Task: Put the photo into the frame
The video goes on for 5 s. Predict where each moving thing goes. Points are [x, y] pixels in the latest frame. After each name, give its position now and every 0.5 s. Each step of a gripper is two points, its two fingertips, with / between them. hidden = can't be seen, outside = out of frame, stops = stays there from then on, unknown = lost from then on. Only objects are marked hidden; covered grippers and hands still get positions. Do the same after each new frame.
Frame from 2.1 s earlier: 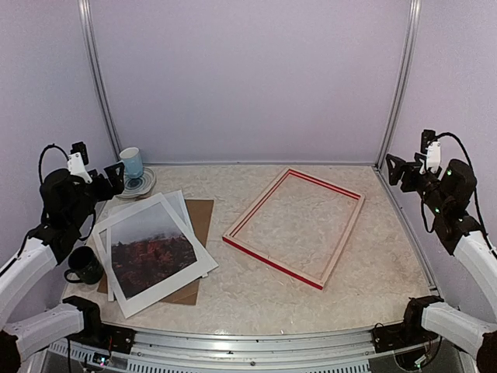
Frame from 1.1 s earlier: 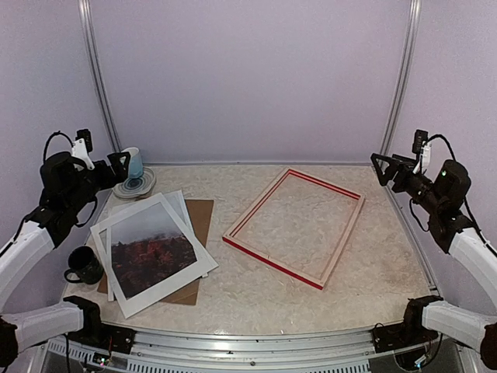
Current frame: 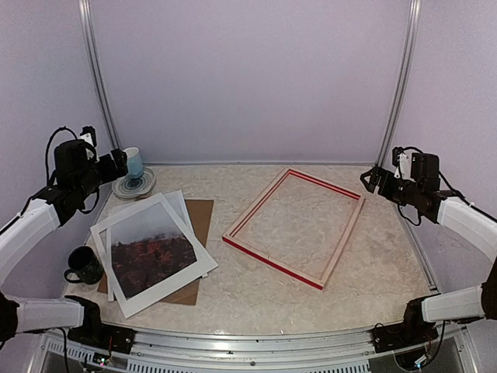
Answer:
robot's left gripper: [98, 164]/[125, 155] [131, 165]/[158, 158] [180, 170]/[207, 168] [214, 188]/[240, 189] [228, 208]/[252, 211] [233, 218]/[254, 221] [232, 225]/[253, 227] [237, 228]/[258, 230] [239, 238]/[260, 241] [244, 245]/[265, 250] [248, 254]/[269, 260]
robot's right gripper: [361, 177]/[382, 187] [360, 188]/[382, 198] [354, 197]/[377, 207] [344, 207]/[367, 216] [340, 211]/[362, 220] [336, 216]/[358, 225] [335, 224]/[356, 233] [333, 223]/[355, 232] [335, 221]/[357, 230] [337, 217]/[360, 225] [336, 216]/[359, 223]

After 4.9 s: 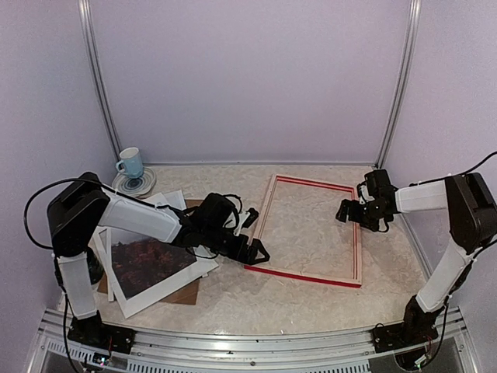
robot's left gripper: [247, 253]/[268, 259] [251, 260]/[271, 267] [250, 261]/[271, 267] [250, 258]/[271, 264] [247, 245]/[269, 251] [214, 216]/[239, 219] [185, 232]/[210, 230] [167, 236]/[192, 230] [162, 240]/[185, 232] [161, 247]/[184, 239] [164, 254]/[187, 246]
robot's right gripper: [336, 216]/[360, 224] [333, 212]/[356, 219] [330, 207]/[352, 215] [328, 205]/[350, 213] [333, 198]/[355, 205] [301, 200]/[323, 205] [249, 217]/[269, 221] [211, 242]/[232, 246] [207, 261]/[228, 265] [210, 273]/[230, 278] [206, 272]/[226, 277]

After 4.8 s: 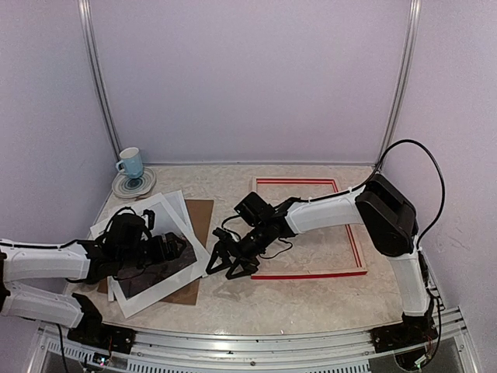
clear plastic sheet: [154, 249] [154, 249] [154, 249] [154, 249] [154, 249] [155, 249] [156, 248] [159, 247] [170, 243] [182, 238] [195, 235]
robot's left gripper: [162, 252]/[185, 244] [165, 259]/[189, 252] [168, 261]/[190, 253] [169, 261]/[192, 253] [169, 261]/[192, 253] [169, 261]/[192, 253] [170, 261]/[192, 253] [170, 261]/[192, 253] [172, 250]/[193, 243] [165, 230]/[186, 223] [166, 233]/[189, 227]
robot's right gripper: [208, 273]/[227, 278] [204, 269]/[224, 275] [201, 267]/[221, 275] [196, 269]/[216, 278] [194, 265]/[210, 276] [199, 270]/[209, 277] [202, 272]/[208, 277] [205, 274]/[206, 275] [207, 273]/[207, 273] [217, 262]/[217, 262] [238, 255]/[238, 255]

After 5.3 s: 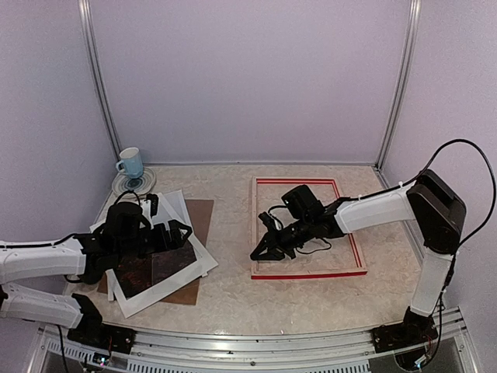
clear plastic sheet: [207, 235] [229, 230] [242, 228] [243, 228] [245, 228] [245, 228] [245, 228] [245, 227] [245, 227] [253, 225] [263, 223]
robot's left gripper: [167, 235]/[190, 229] [175, 226]/[198, 220] [184, 223]/[208, 217] [190, 220]/[214, 213] [192, 219]/[215, 212] [193, 218]/[216, 215] [191, 222]/[213, 223] [195, 220]/[216, 221] [195, 219]/[216, 220] [194, 220]/[215, 221] [195, 223]/[216, 223]
robot's right gripper: [253, 257]/[253, 257] [279, 255]/[279, 255] [289, 253]/[289, 253] [296, 257]/[299, 258] [296, 244]/[309, 248] [293, 220]/[306, 229] [284, 215]/[293, 224] [282, 218]/[287, 225] [285, 225]/[287, 227] [287, 221]/[287, 221] [303, 219]/[303, 219]

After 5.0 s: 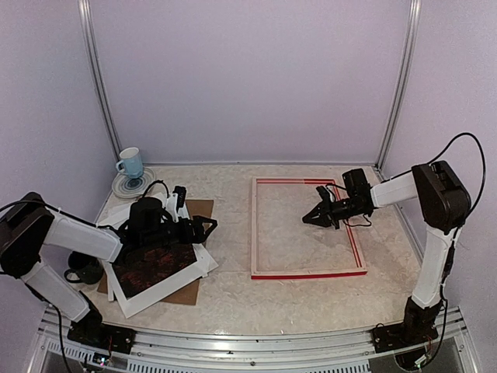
clear plastic sheet: [264, 223] [270, 223] [275, 222] [280, 223] [284, 223] [289, 223] [296, 222] [300, 221] stops
robot's right gripper: [305, 220]/[305, 220] [312, 223]/[312, 223] [318, 222]/[318, 222] [322, 224]/[322, 224] [327, 225]/[327, 225] [331, 224]/[331, 224] [337, 222]/[337, 222] [341, 221]/[341, 222] [343, 222]/[343, 222] stops

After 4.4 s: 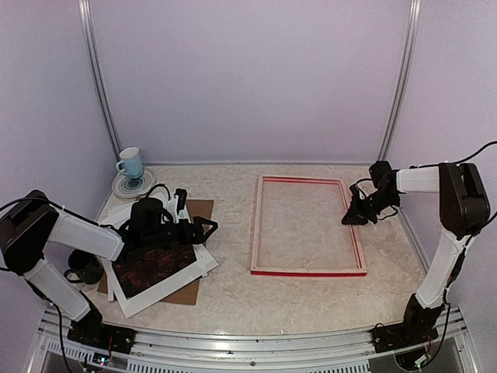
robot's right gripper: [344, 222]/[345, 222] [345, 222]/[345, 222] [345, 222]/[346, 222] [345, 222]/[346, 223] [345, 222]/[347, 223] [345, 222]/[349, 223] [344, 221]/[352, 225] [350, 216]/[359, 219] [351, 218]/[362, 220] [349, 216]/[360, 218] [347, 219]/[357, 220]

